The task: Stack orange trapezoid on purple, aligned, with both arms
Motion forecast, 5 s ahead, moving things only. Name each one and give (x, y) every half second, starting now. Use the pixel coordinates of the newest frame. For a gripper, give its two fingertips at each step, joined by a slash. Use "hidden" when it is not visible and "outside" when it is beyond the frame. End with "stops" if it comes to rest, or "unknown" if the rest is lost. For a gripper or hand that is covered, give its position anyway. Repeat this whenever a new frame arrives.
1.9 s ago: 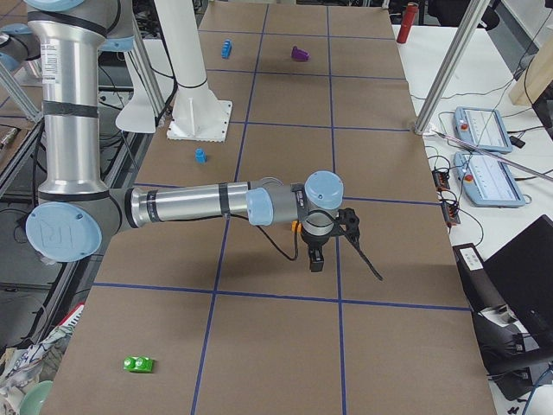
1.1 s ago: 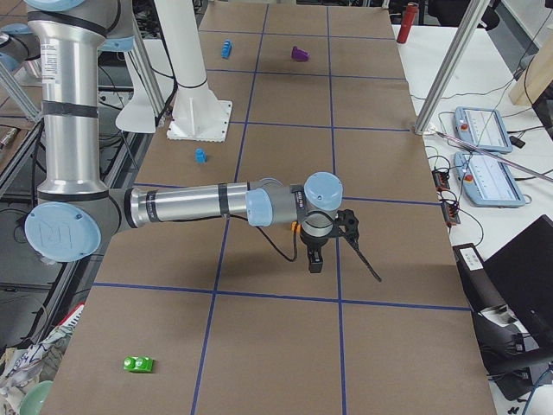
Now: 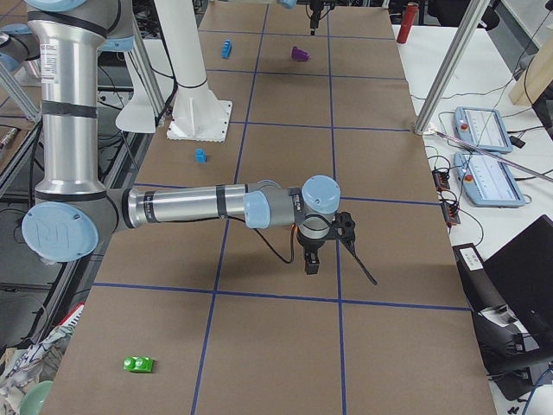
purple trapezoid block: (300, 54) (300, 54) (300, 54) (301, 59) (303, 74) (306, 90) (306, 104) (305, 117) (304, 122) stops
robot's left gripper: (316, 28)/(312, 35) (310, 48)/(305, 55) (304, 50)/(300, 58) (298, 54)/(297, 57) (305, 61)/(304, 64) (305, 86)/(304, 90) (307, 111)/(306, 115) (303, 120)/(302, 125) stops
robot's right gripper: (305, 241)/(309, 269) (302, 242)/(305, 270) (301, 242)/(305, 270) (301, 242)/(304, 269) (303, 240)/(307, 267) (304, 238)/(310, 265) (305, 232)/(312, 259) stops

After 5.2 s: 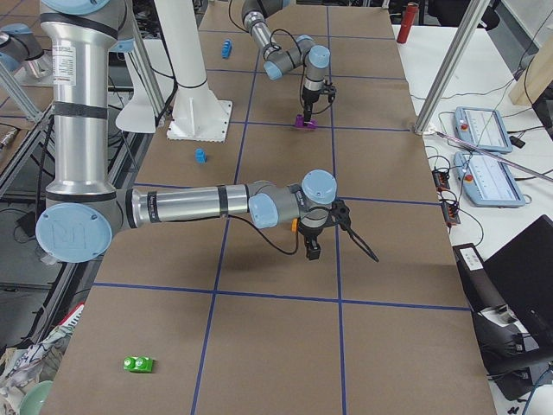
orange trapezoid block: (300, 226) (300, 226) (300, 226) (300, 224) (300, 220) (300, 215) (302, 193) (305, 157) (309, 122) (306, 114) (303, 112)
robot's left gripper: (305, 116)/(304, 127) (311, 110)/(311, 122) (313, 109)/(313, 120) (313, 108)/(313, 120) (313, 108)/(313, 119) (313, 108)/(313, 119) (315, 105)/(315, 116) (319, 84)/(319, 94) (316, 67)/(314, 77) stops
robot's right gripper: (302, 230)/(310, 256) (310, 218)/(309, 241) (309, 213)/(306, 234) (304, 215)/(302, 236) (303, 217)/(301, 237) (302, 218)/(301, 225) (308, 198)/(307, 205) (319, 153)/(319, 160) (312, 121)/(312, 127) (307, 113)/(307, 118) (305, 113)/(305, 118)

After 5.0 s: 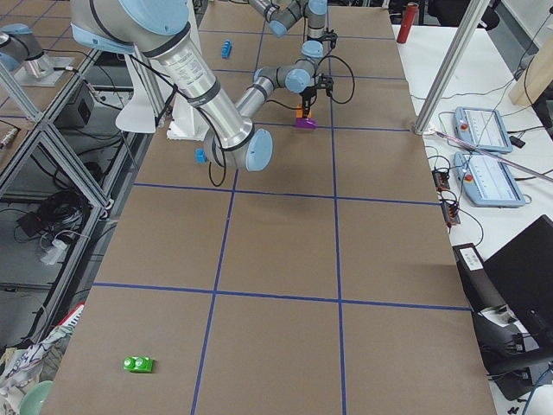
robot's left gripper: (313, 65)/(311, 75) (313, 64)/(311, 75) (313, 64)/(311, 75) (313, 64)/(311, 75) (313, 64)/(311, 75) (313, 65)/(312, 75) (313, 65)/(312, 75) (313, 63)/(312, 73) (312, 54)/(310, 63) (320, 27)/(316, 35) (320, 6)/(316, 12)
robot's right gripper: (304, 113)/(304, 118) (302, 114)/(302, 119) (302, 115)/(303, 120) (303, 117)/(303, 122) (303, 118)/(303, 123) (303, 118)/(303, 123) (304, 114)/(304, 125) (310, 105)/(310, 119) (317, 128)/(318, 145) (327, 178)/(332, 198) (324, 223)/(329, 248)

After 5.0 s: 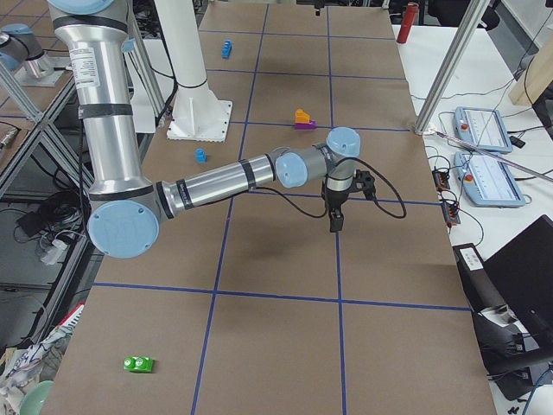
robot's left gripper: (320, 5)/(316, 11) (318, 4)/(315, 11) (318, 4)/(315, 11) (314, 4)/(311, 12) outside/(310, 4) outside stops
robot's right gripper: (323, 226)/(328, 251) (320, 236)/(325, 262) (319, 237)/(323, 263) (313, 242)/(316, 269) (305, 246)/(306, 274) (306, 245)/(307, 274) (305, 248)/(306, 276) (304, 250)/(304, 278) (305, 252)/(305, 280) stops

